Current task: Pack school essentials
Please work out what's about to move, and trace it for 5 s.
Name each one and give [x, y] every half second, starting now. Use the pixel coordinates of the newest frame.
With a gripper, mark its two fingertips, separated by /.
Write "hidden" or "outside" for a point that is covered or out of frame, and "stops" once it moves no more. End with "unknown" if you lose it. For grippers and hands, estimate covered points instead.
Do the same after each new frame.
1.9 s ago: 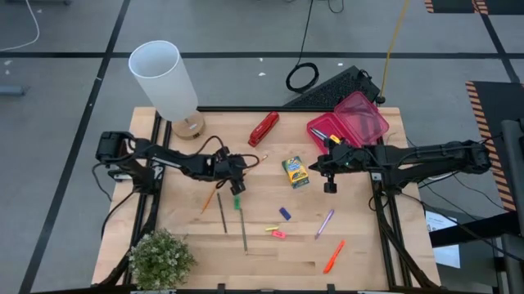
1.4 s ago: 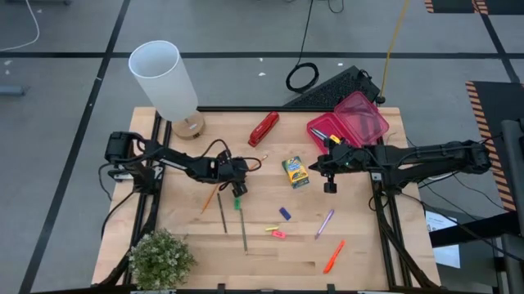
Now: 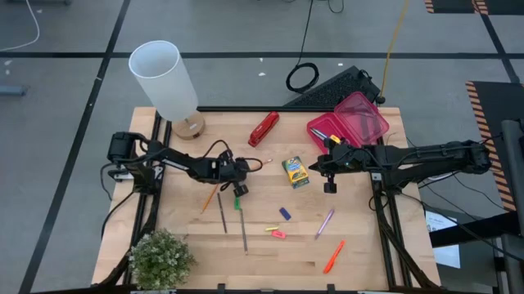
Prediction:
orange pencil: [255, 170] [255, 172] [256, 173] [257, 175] [257, 175] [256, 175] [252, 177] [247, 180] stops
robot's left gripper: [244, 172]/[244, 172] [244, 174]/[244, 174] [247, 177]/[248, 180] [251, 175]/[252, 180] [252, 176]/[252, 178] [252, 177]/[252, 177] [250, 178]/[250, 179] [244, 184]/[244, 184] [239, 183]/[239, 184] [240, 187]/[241, 193] [239, 188]/[239, 198]
robot's right gripper: [309, 167]/[309, 167] [304, 166]/[304, 166] [299, 166]/[299, 166] [299, 166]/[299, 166] [299, 166]/[299, 166] [295, 167]/[295, 167] [273, 180]/[272, 174] [258, 178]/[256, 172] [259, 176]/[259, 174] [260, 179]/[260, 179] [260, 179]/[260, 179]

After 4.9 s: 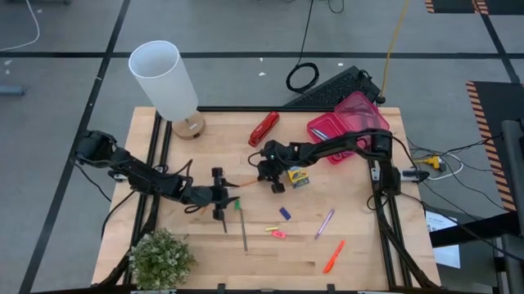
orange pencil: [248, 183] [250, 180] [251, 177] [251, 176] [255, 174] [259, 171] [264, 168] [297, 146] [323, 134] [336, 135] [337, 135]
robot's right gripper: [259, 179]/[259, 179] [260, 176]/[260, 176] [265, 174]/[264, 172] [274, 172]/[273, 168] [275, 171]/[274, 170] [275, 171]/[275, 171] [284, 167]/[284, 166] [311, 150]/[312, 149] [337, 143]/[338, 142] [348, 145]/[348, 144] [350, 144]/[351, 143]

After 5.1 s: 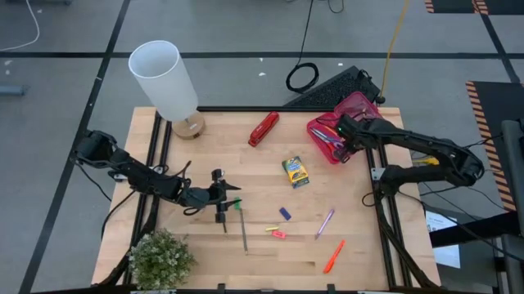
robot's left gripper: [241, 190]/[242, 201] [244, 195]/[244, 206] [240, 198]/[240, 209] [235, 218]/[232, 229] [235, 217]/[237, 227] [229, 213]/[235, 221] [217, 211]/[226, 215] [217, 211]/[226, 214] [213, 210]/[222, 214] stops
robot's right gripper: [350, 145]/[350, 144] [348, 145]/[354, 140] [330, 160]/[335, 152] [317, 180]/[319, 171] [316, 194]/[318, 184] [315, 190]/[316, 180] [313, 190]/[314, 180] stops

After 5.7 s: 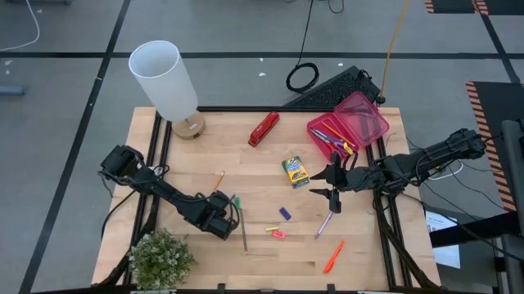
dark gray pencil: [223, 210] [232, 207] [242, 204] [253, 205] [269, 220] [282, 232] [282, 232] [281, 232] [282, 230] [291, 209] [309, 158]
robot's left gripper: [221, 209]/[221, 210] [222, 206]/[223, 206] [231, 201]/[232, 202] [253, 200]/[253, 201] [251, 203]/[251, 205] [254, 216]/[254, 218] [253, 217]/[253, 219] [253, 216]/[253, 219] [253, 216]/[253, 219] [252, 219]/[253, 221] [250, 223]/[251, 225]
robot's right gripper: [310, 189]/[311, 179] [310, 189]/[310, 179] [303, 190]/[304, 179] [283, 197]/[283, 186] [284, 213]/[284, 201] [291, 247]/[292, 235] [284, 252]/[289, 241] [283, 247]/[287, 238] [287, 241]/[288, 240] [297, 220]/[298, 219] [319, 163]/[320, 162]

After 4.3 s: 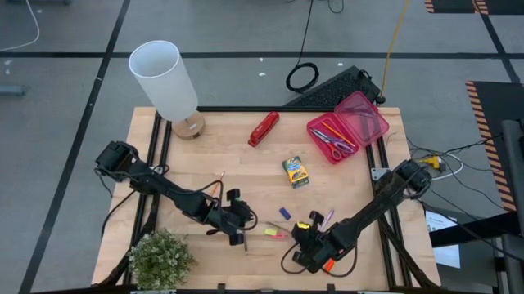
dark gray pencil: [284, 229] [302, 179] [321, 146] [331, 132] [332, 126] [332, 128] [335, 133] stops
robot's left gripper: [253, 217]/[253, 219] [251, 222]/[251, 225] [252, 218]/[252, 220] [253, 215]/[253, 218] [251, 220]/[251, 222] [243, 219]/[243, 226] [233, 222]/[231, 230] [239, 227]/[235, 234] [246, 227]/[239, 233] [249, 229]/[242, 232] [245, 230]/[245, 230]
robot's right gripper: [293, 233]/[294, 232] [310, 185]/[311, 184] [337, 147]/[338, 146] [340, 140]/[341, 139] [342, 141]/[342, 140] [340, 139]/[343, 136] [329, 147]/[334, 141] [320, 165]/[322, 157] stops

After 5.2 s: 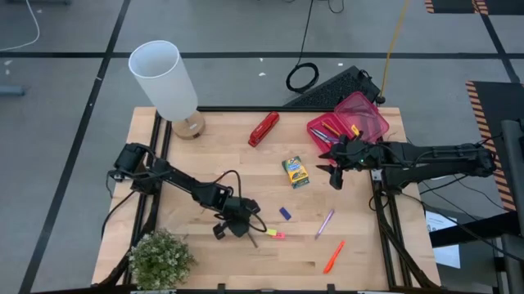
gray-green pencil: [246, 229] [248, 225] [251, 214] [253, 200] [253, 194] [254, 192] [254, 191] [258, 189] [276, 176] [295, 163] [310, 147]
robot's left gripper: [247, 229]/[246, 231] [250, 227]/[249, 228] [254, 217]/[253, 218] [256, 198]/[255, 200] [256, 192]/[256, 194] [256, 190]/[256, 192] [256, 191]/[256, 192] [256, 190]/[256, 195] [250, 191]/[252, 202] [246, 201]/[248, 212] [246, 203]/[248, 214]
robot's right gripper: [317, 165]/[319, 157] [309, 167]/[312, 158] [292, 174]/[293, 166] [279, 190]/[279, 179] [275, 189]/[277, 176] [267, 195]/[269, 184] [268, 193]/[269, 188] [271, 190]/[271, 189] [291, 183]/[291, 182] [308, 165]/[308, 164] [322, 150]/[323, 150]

